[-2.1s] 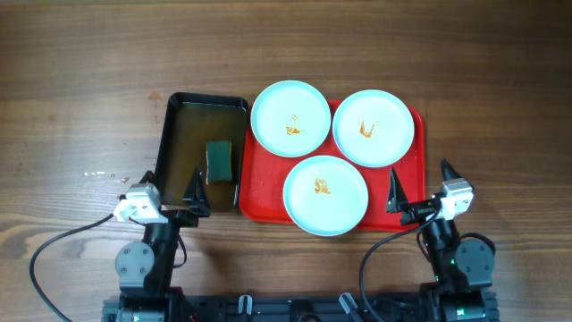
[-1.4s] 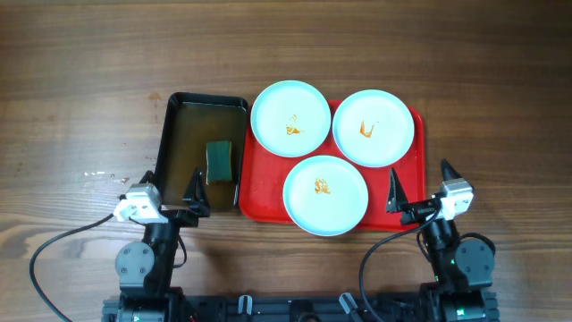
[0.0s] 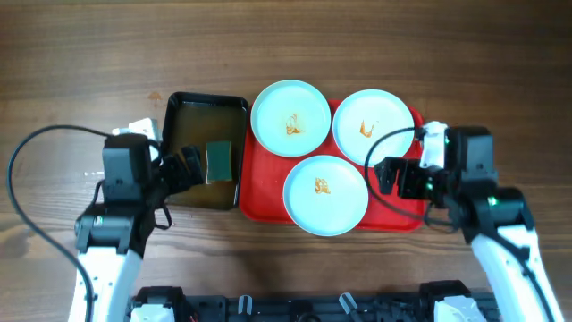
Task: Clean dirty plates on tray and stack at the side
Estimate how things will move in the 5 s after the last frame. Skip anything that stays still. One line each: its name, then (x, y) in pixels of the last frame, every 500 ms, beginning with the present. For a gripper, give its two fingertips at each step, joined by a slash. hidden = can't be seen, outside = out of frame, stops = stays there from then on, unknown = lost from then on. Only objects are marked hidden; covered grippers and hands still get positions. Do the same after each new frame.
green and yellow sponge: (219, 161) hidden hidden hidden (221, 149) (246, 147) (317, 163) (307, 173) (253, 169) (221, 167) hidden
robot's left gripper: (153, 165)/(197, 153) (177, 136)/(212, 130) (207, 157)/(234, 153) (221, 161)/(221, 161) (216, 149)/(216, 149) (231, 149)/(231, 149) (325, 157)/(325, 156) (320, 181)/(321, 181) (261, 161)/(261, 161) (207, 171)/(228, 168) (215, 180)/(221, 179)
robot's right gripper: (376, 169)/(418, 171) (366, 164)/(404, 166) (366, 163)/(404, 166) (366, 165)/(404, 167) (361, 191)/(371, 193) (360, 193)/(361, 193) (360, 193)/(361, 193) (358, 194)/(358, 194) stops

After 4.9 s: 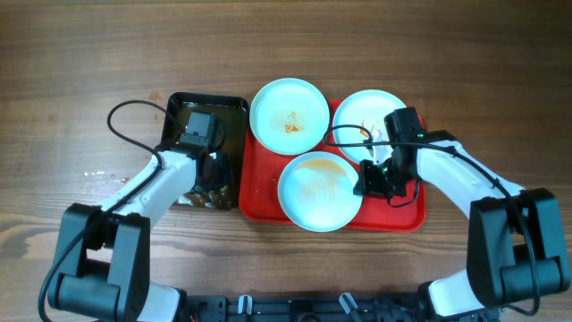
light blue plate: (320, 191) (320, 191) (320, 191) (320, 191) (320, 191) (318, 188) (356, 154) (343, 133) (344, 124) (379, 126) (470, 126)
robot's left gripper: (219, 180)/(219, 180) (208, 165)/(228, 161) (206, 168)/(234, 163) (221, 171)/(235, 169) (225, 174)/(226, 174) (204, 185)/(232, 181) (215, 175)/(240, 170) stops
robot's right gripper: (356, 192)/(360, 192) (356, 192)/(360, 192) (355, 190)/(361, 191) (355, 190)/(361, 191) (355, 190)/(361, 191) (356, 189)/(357, 189) (400, 155)/(400, 155) (382, 125)/(382, 125) (372, 101)/(372, 101) (416, 121)/(416, 121) (508, 162)/(508, 163)

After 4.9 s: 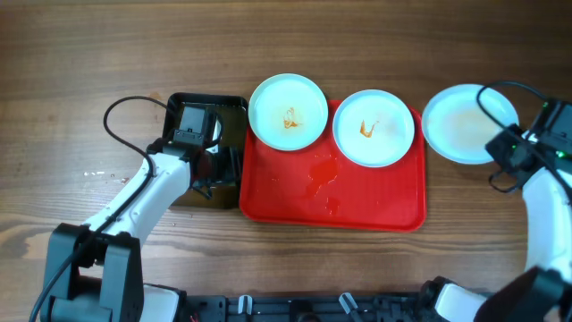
green and yellow sponge: (225, 166) (225, 166) (225, 166) (225, 166) (225, 166) (225, 159) (224, 151) (220, 128) (234, 129) (302, 157) (341, 176)
light blue plate: (470, 123) (470, 137) (470, 142) stops
light blue plate: (373, 128) (373, 128) (364, 140) (349, 161) (333, 177) stops
robot's left gripper: (214, 174)/(240, 169) (214, 174)/(241, 169) (214, 174)/(241, 169) (214, 174)/(241, 169) (210, 167)/(239, 162) (224, 167)/(225, 167) (220, 151)/(221, 151) (214, 110)/(214, 110) (221, 137)/(221, 137) (310, 146)/(310, 146) (344, 178)/(344, 178)
robot's right gripper: (506, 151)/(506, 151) (449, 131)/(460, 141) (401, 150)/(411, 155) (400, 172)/(400, 172) (372, 181)/(372, 181) stops

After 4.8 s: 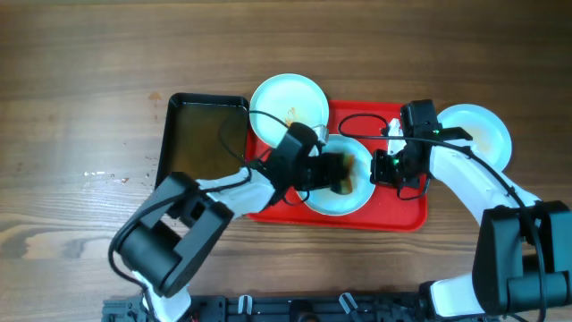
green and yellow sponge: (343, 174) (338, 179) (319, 178) (270, 164) (230, 159) (227, 167) stops
robot's left gripper: (345, 172)/(346, 172) (338, 182)/(338, 182) (325, 182)/(326, 182) (258, 149)/(258, 149) (216, 167)/(239, 164) (221, 161)/(232, 160) (228, 176)/(232, 176) (218, 174)/(241, 172) stops
robot's right gripper: (373, 180)/(373, 180) (373, 181)/(374, 181) (371, 183)/(371, 183) (374, 185)/(374, 185) (374, 185)/(374, 185) (374, 185)/(374, 185) (374, 185)/(374, 185) (373, 181)/(375, 181) (385, 190)/(385, 190) (371, 182)/(371, 183) (374, 192)/(375, 193)

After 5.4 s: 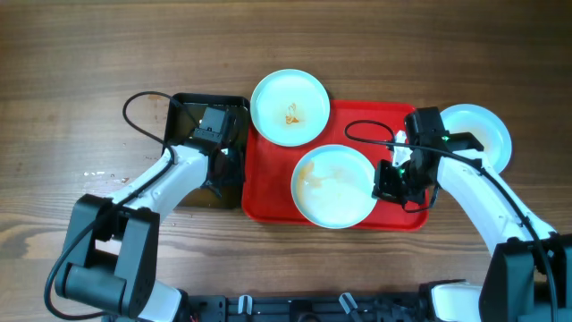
light blue plate: (334, 186) (349, 172) (353, 144) (359, 128) (381, 130) (437, 136) (470, 140) stops
light blue plate: (290, 107) (290, 107) (290, 107) (290, 107) (290, 107) (290, 107) (290, 107) (290, 107) (303, 129) (315, 150) (319, 160)
robot's right gripper: (374, 195)/(374, 195) (410, 163)/(410, 163) (380, 127)/(381, 127) (384, 108)/(384, 108) (431, 121)/(431, 121) (503, 158)/(510, 166) (406, 132)/(418, 139) (337, 102)/(355, 99) (322, 120)/(326, 121) (355, 151)/(355, 151) (361, 173)/(362, 173)

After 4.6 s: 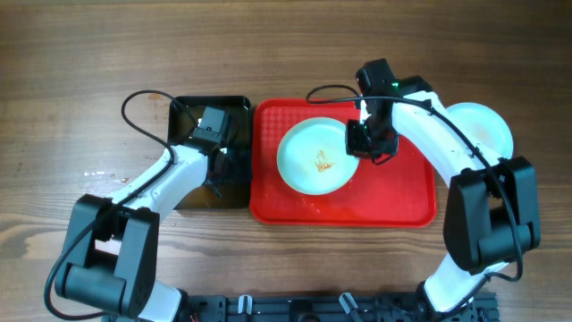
green and yellow sponge: (234, 166) (234, 166) (234, 166) (236, 164) (239, 161) (231, 133) (249, 137) (309, 149) (327, 163) (295, 166) (252, 166)
robot's left gripper: (208, 175)/(247, 171) (208, 175)/(247, 171) (208, 174)/(248, 170) (214, 161)/(251, 157) (240, 156)/(240, 156) (225, 132)/(225, 132) (230, 132)/(230, 132) (314, 147)/(314, 147) (325, 164)/(325, 164) (292, 162)/(292, 162) (233, 155)/(234, 155)
robot's right gripper: (358, 157)/(358, 157) (361, 172)/(361, 172) (360, 170)/(360, 170) (357, 163)/(358, 163) (358, 164)/(358, 164) (358, 164)/(358, 165) (358, 164)/(358, 165) (358, 165)/(359, 165) (359, 166)/(359, 166) (357, 167)/(357, 167) (354, 165)/(359, 166)

